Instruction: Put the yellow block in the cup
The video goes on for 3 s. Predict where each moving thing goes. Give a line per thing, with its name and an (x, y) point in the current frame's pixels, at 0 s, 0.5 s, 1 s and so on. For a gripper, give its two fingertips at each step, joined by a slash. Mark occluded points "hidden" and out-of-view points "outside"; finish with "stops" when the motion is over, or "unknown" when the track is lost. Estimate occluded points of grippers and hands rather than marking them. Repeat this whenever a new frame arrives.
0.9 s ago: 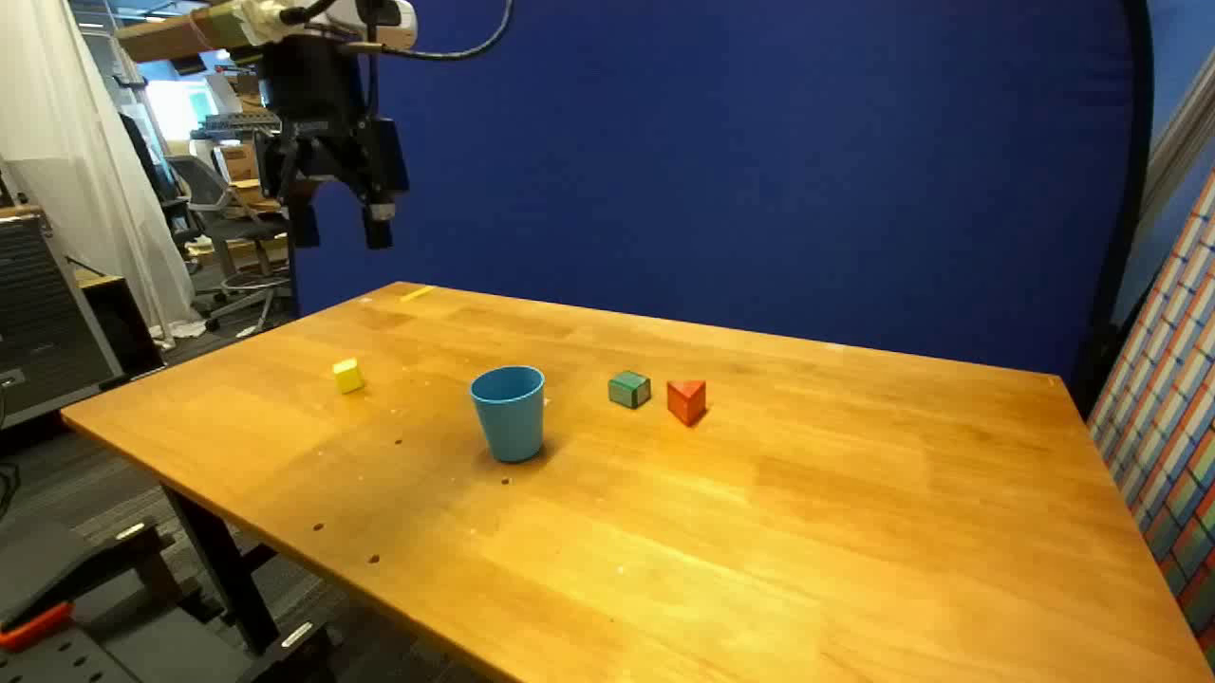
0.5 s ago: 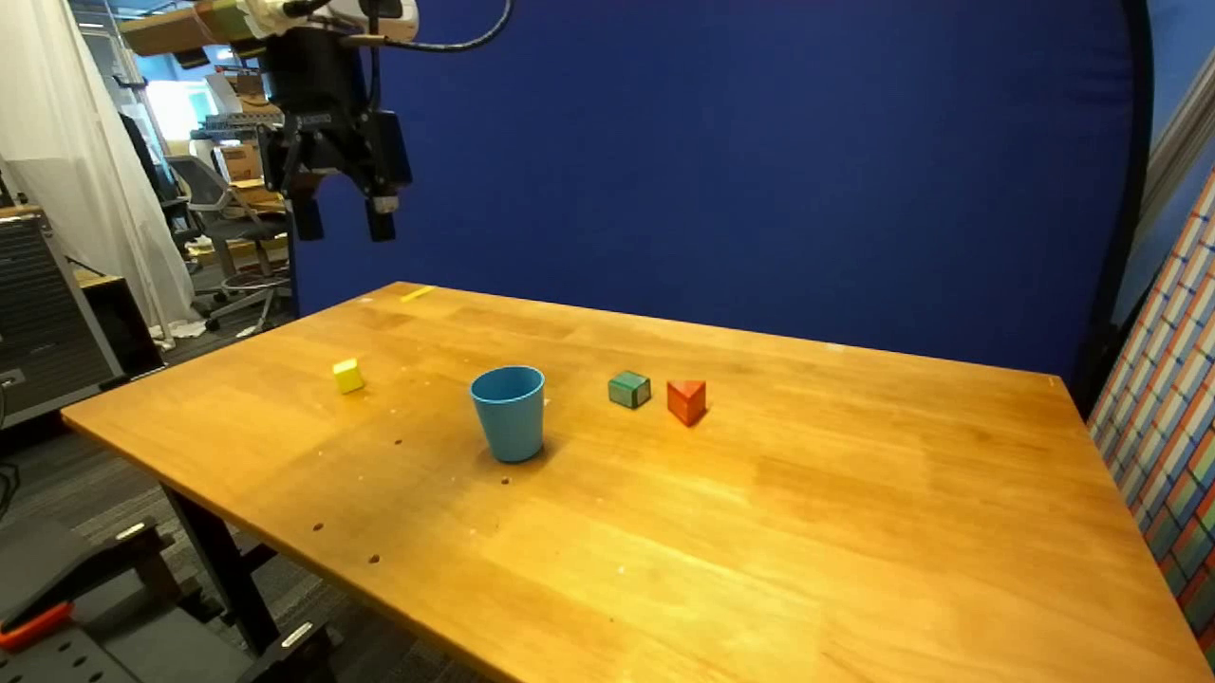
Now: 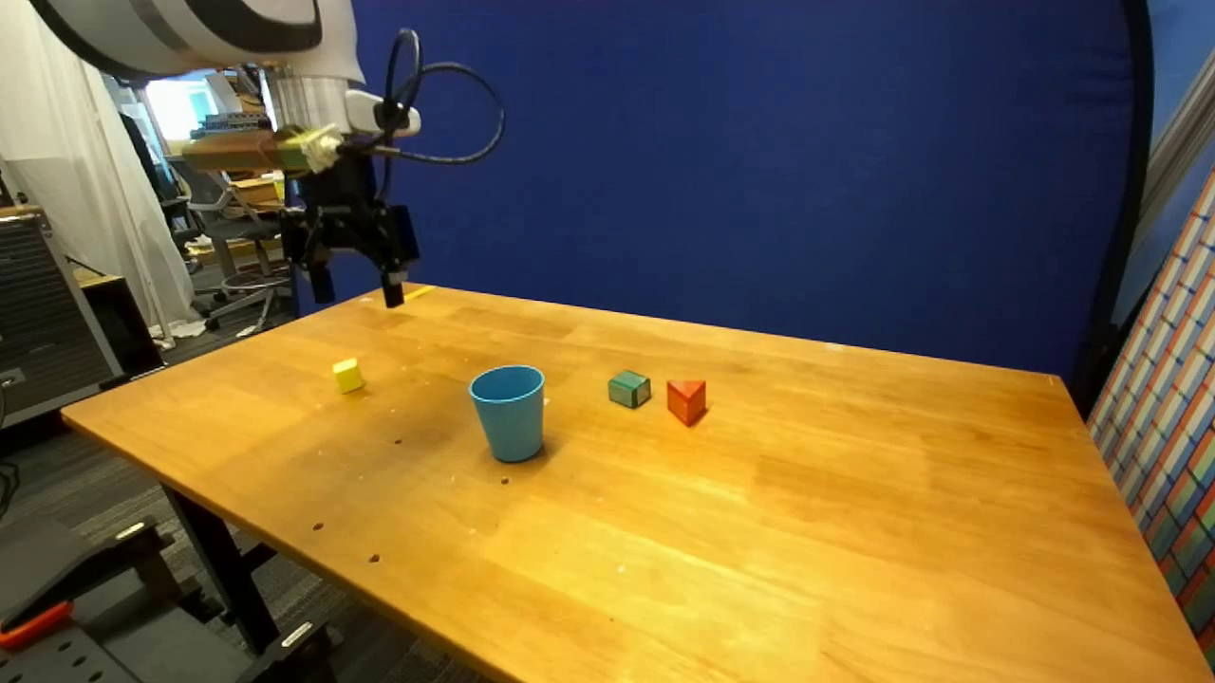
yellow block: (347, 376) (347, 376) (359, 370) (368, 367) (391, 354) (451, 322) (492, 313)
gripper: (395, 306)/(330, 304) (393, 368)/(335, 363) (402, 375)/(348, 369) (394, 376)/(358, 372) (411, 361)/(390, 358) (476, 329)/(457, 325) (517, 321)/(499, 318)

